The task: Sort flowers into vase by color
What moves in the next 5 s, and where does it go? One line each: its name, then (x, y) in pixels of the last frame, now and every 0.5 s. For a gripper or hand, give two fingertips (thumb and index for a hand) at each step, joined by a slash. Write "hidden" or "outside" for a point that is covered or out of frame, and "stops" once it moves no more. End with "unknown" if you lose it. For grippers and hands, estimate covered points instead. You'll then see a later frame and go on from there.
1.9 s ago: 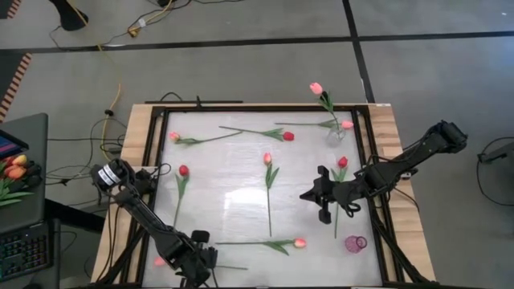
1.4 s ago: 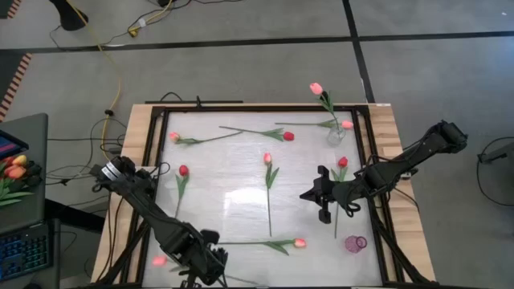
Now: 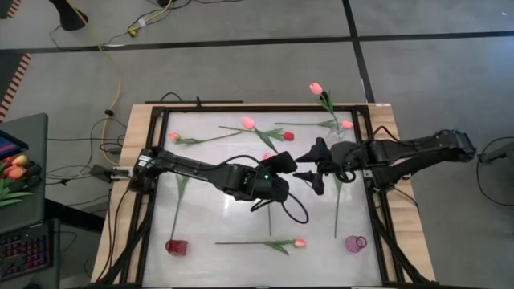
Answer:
pink tulip with green stem: (274, 148) (276, 148) (289, 136) (309, 116) (328, 104) (329, 110) (319, 122) (315, 127) stops
robot's left gripper: (282, 155)/(282, 155) (288, 153)/(288, 153) (290, 155)/(288, 156) (288, 154)/(285, 163) (291, 167)/(287, 177) (303, 140)/(303, 149) (312, 140)/(312, 149) (314, 137)/(315, 146) (318, 136)/(319, 145) (318, 136)/(319, 143) (318, 140)/(318, 141)
robot's right gripper: (293, 175)/(295, 161) (296, 173)/(299, 161) (299, 166)/(300, 165) (314, 144)/(314, 143) (335, 122)/(335, 122) (326, 138)/(326, 138) (313, 150)/(313, 149) stops

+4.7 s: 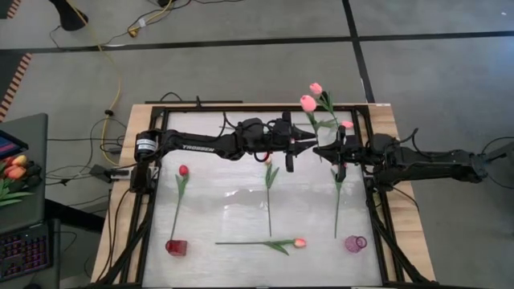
pink tulip with green stem: (316, 126) (316, 128) (315, 127) (314, 119) (331, 110) (341, 107) (340, 108) (338, 110) (335, 113) (332, 117) (333, 124)
robot's left gripper: (318, 138)/(319, 142) (318, 141)/(318, 141) (317, 138)/(317, 138) (314, 129)/(314, 129) (332, 123)/(332, 123) (342, 114)/(342, 114) (341, 113)/(341, 113) (341, 112)/(341, 112) (339, 116)/(339, 116) (335, 119)/(335, 120) (327, 132)/(329, 138)
robot's right gripper: (313, 150)/(313, 149) (313, 150)/(313, 148) (312, 153)/(313, 145) (316, 150)/(320, 139) (338, 137)/(345, 127) (353, 134)/(361, 124) stops

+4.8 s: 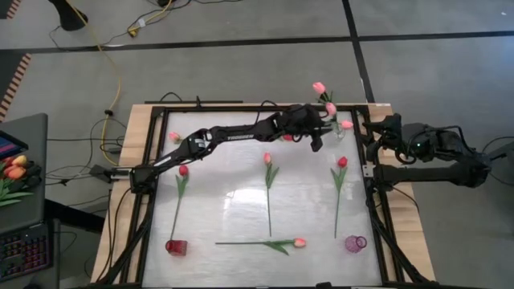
robot's left gripper: (332, 126)/(333, 130) (318, 132)/(320, 139) (281, 132)/(281, 139) (279, 110)/(280, 116) (276, 114)/(278, 120) (273, 113)/(275, 119) (270, 118)/(272, 124) (271, 127)/(272, 133) (270, 135)/(270, 142) (273, 140)/(273, 146) (274, 140)/(273, 146)
robot's right gripper: (353, 134)/(362, 124) (353, 134)/(362, 125) (353, 133)/(361, 123) (352, 131)/(360, 122) (352, 131)/(360, 123) (364, 117)/(376, 113) (355, 95)/(367, 96) (357, 90)/(367, 96) (345, 83)/(352, 92) (330, 97)/(338, 104) (327, 110)/(336, 116)

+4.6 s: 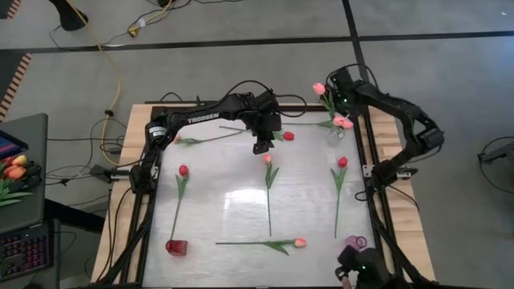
pink tulip with green stem: (318, 124) (318, 124) (318, 124) (318, 124) (318, 124) (318, 124) (318, 124) (318, 124) (314, 119) (308, 109) (309, 86)
pink tulip with green stem: (329, 108) (329, 108) (329, 108) (329, 108) (328, 112) (328, 116) (328, 118) stops
hand on the right: (345, 279)/(361, 275) outside outside outside outside outside outside (349, 287)/(353, 267) (346, 284)/(350, 265) (345, 279)/(347, 260) (349, 263)/(351, 250)
robot's left gripper: (273, 140)/(273, 147) (274, 140)/(273, 146) (274, 139)/(274, 146) (274, 139)/(274, 146) (274, 140)/(273, 146) (273, 140)/(273, 146) (274, 140)/(274, 146) (274, 141)/(274, 148) (274, 142)/(273, 148) (269, 145)/(268, 151) (262, 144)/(261, 150)
robot's right gripper: (329, 101)/(337, 109) (327, 111)/(336, 118) (324, 111)/(333, 114) (324, 114)/(334, 112) (321, 121)/(327, 113) (322, 130)/(325, 121) (316, 127)/(318, 117) (315, 130)/(316, 124) (313, 120)/(313, 120) (307, 103)/(307, 103) (302, 73)/(302, 72)

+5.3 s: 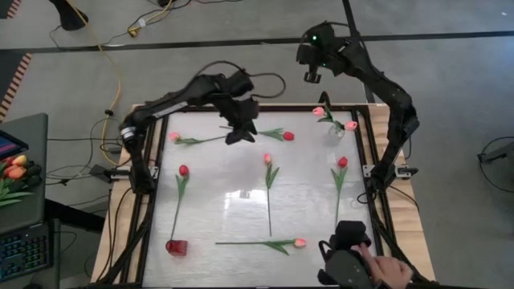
pink tulip with green stem: (318, 65) (304, 66) (287, 74) (266, 111) (260, 146) (261, 148) (259, 148) (260, 147) (263, 138) (273, 116) (290, 87)
robot's left gripper: (255, 135)/(253, 141) (240, 122)/(239, 128) (219, 110)/(220, 114) (224, 111)/(226, 112) (251, 147)/(252, 147) (252, 163)/(253, 165) (253, 161)/(254, 163) (254, 161)/(254, 161) (257, 155)/(257, 155) (260, 134)/(260, 134) (280, 106)/(280, 106)
robot's right gripper: (310, 53)/(310, 52) (300, 45)/(300, 44) (278, 73)/(278, 73) (265, 112)/(265, 112) (260, 145)/(260, 145) (261, 145)/(261, 145) (259, 145)/(259, 145) (259, 148)/(258, 147) (260, 151)/(257, 148) (289, 157)/(286, 141) (348, 136)/(352, 118)

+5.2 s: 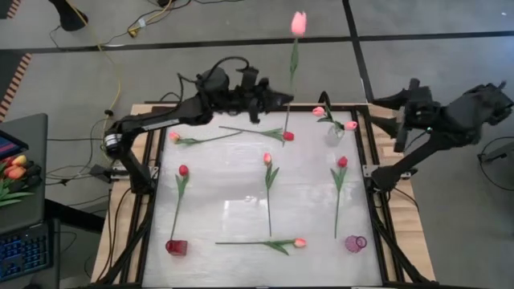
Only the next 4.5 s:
pink tulip with green stem: (292, 73) (316, 55) (311, 44) (312, 45) (326, 69) (333, 85) (336, 91) (339, 98) stops
robot's left gripper: (293, 97)/(293, 97) (313, 79)/(313, 79) (307, 64)/(307, 64) (307, 68)/(307, 68) (318, 94)/(318, 94) (322, 114)/(322, 114) (322, 117)/(322, 117) (325, 119)/(325, 119) (326, 121)/(326, 121) (327, 123)/(327, 123)
robot's right gripper: (362, 120)/(367, 105) (375, 97)/(381, 81) (398, 79)/(405, 68) (395, 84)/(401, 76) (382, 92)/(387, 84) (360, 109)/(368, 99) (324, 124)/(331, 112) (332, 120)/(337, 106) (323, 122)/(328, 109) (322, 115)/(325, 107)

